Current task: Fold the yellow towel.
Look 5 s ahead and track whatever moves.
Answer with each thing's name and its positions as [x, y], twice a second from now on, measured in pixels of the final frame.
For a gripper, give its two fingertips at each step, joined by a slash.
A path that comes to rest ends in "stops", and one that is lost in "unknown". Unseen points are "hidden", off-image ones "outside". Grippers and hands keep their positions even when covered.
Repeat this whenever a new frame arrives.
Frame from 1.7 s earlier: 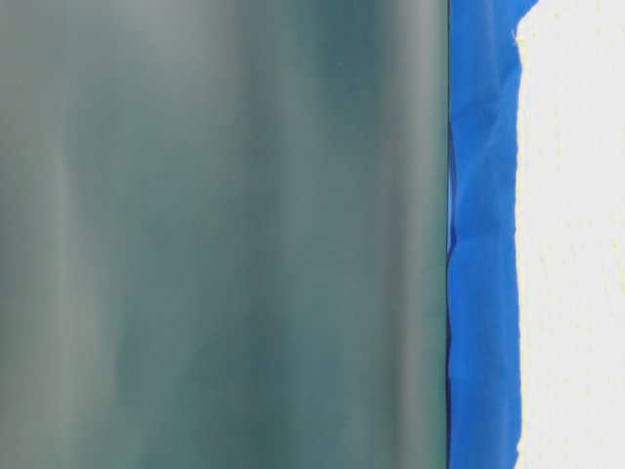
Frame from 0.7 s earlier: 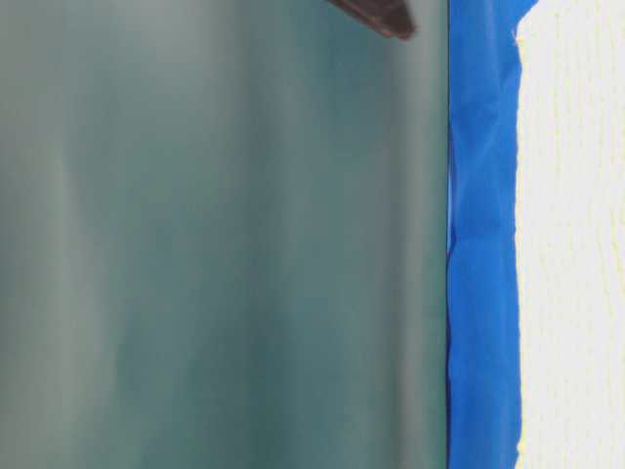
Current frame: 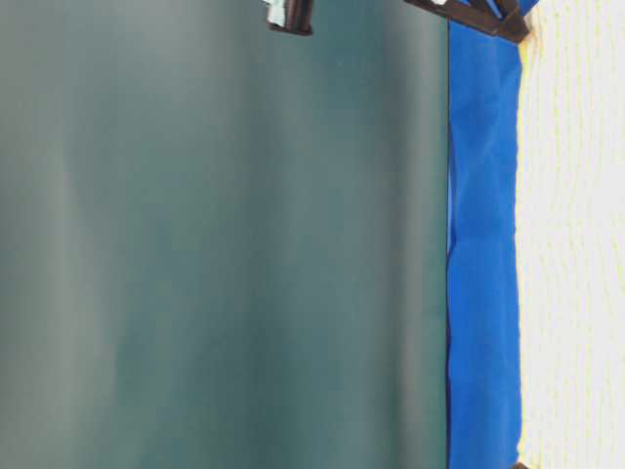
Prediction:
yellow striped towel: [578, 234] [574, 234] [569, 234] [562, 234] [550, 234] [549, 229] [601, 210] [614, 230] stops
robot's left gripper: outside/[515, 466] outside outside outside outside outside outside outside outside outside outside
robot's right gripper: [511, 46]/[490, 27] [523, 41]/[518, 37] [506, 37]/[502, 33] [459, 35]/[456, 31] [456, 31]/[452, 28] [441, 1]/[439, 0] outside outside outside outside outside

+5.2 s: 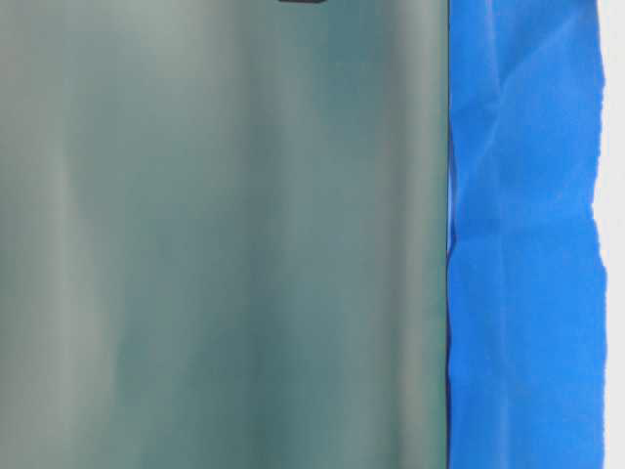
yellow striped towel: [614, 230] [613, 235] [582, 242] [547, 257] [510, 279] [485, 287] [491, 176] [508, 95] [522, 83] [527, 132] [566, 200]
robot's left gripper: outside outside outside outside outside outside [420, 178]/[419, 176] outside outside [595, 60]/[605, 55] [614, 212]/[623, 214]
robot's right gripper: outside outside outside outside [390, 48]/[391, 46] [355, 117]/[355, 112] [338, 132]/[338, 126] [336, 144]/[336, 138] [360, 140]/[360, 134] [371, 172]/[371, 167] [389, 232]/[388, 226]

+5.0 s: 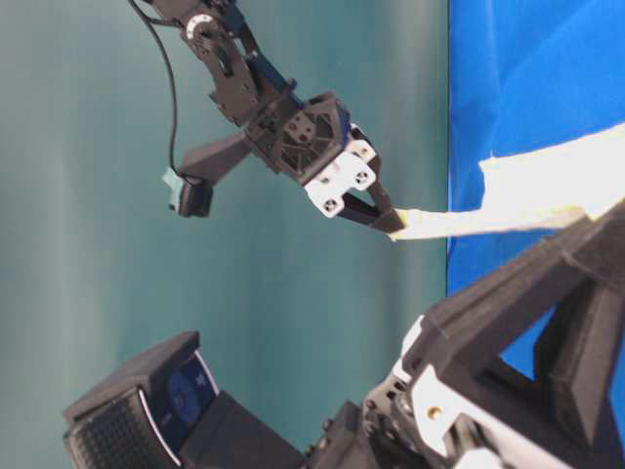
yellow striped towel: [566, 200] [566, 215] [565, 230] [564, 245] [564, 245] [564, 245] [564, 246] [563, 247] [554, 247] [534, 248] [527, 248]
robot's left gripper: [613, 212]/[623, 214] [623, 235]/outside [511, 345]/[560, 396] [415, 407]/[425, 421] [392, 389]/[401, 385] [420, 322]/[438, 289] [484, 304]/[504, 273] [493, 285]/[496, 281] [465, 285]/[467, 281] [437, 292]/[439, 288] [417, 292]/[419, 289]
robot's right gripper: [388, 231]/[388, 225] [412, 247]/[409, 235] [392, 263]/[384, 226] [378, 193]/[372, 161] [372, 175]/[367, 145] [431, 191]/[421, 155] [492, 204]/[477, 165] [497, 185]/[494, 179] [468, 189]/[466, 182] [424, 190]/[423, 184] [412, 192]/[411, 186]

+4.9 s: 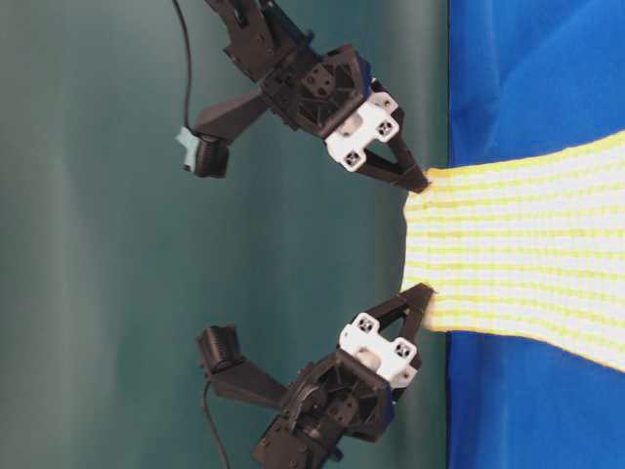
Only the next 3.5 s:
yellow striped towel: [525, 248] [537, 249] [561, 252] [580, 252] [598, 252] stops
robot's left gripper: [417, 293]/[419, 289] [471, 317]/[474, 316] [546, 347]/[551, 348] [616, 362]/[623, 365] outside [616, 346]/outside [412, 464]/outside outside
robot's right gripper: [413, 192]/[412, 185] [434, 164]/[433, 159] [482, 155]/[480, 153] [566, 150]/[560, 149] [598, 143]/[591, 143] [617, 159]/[572, 156] [373, 21]/[377, 73] outside

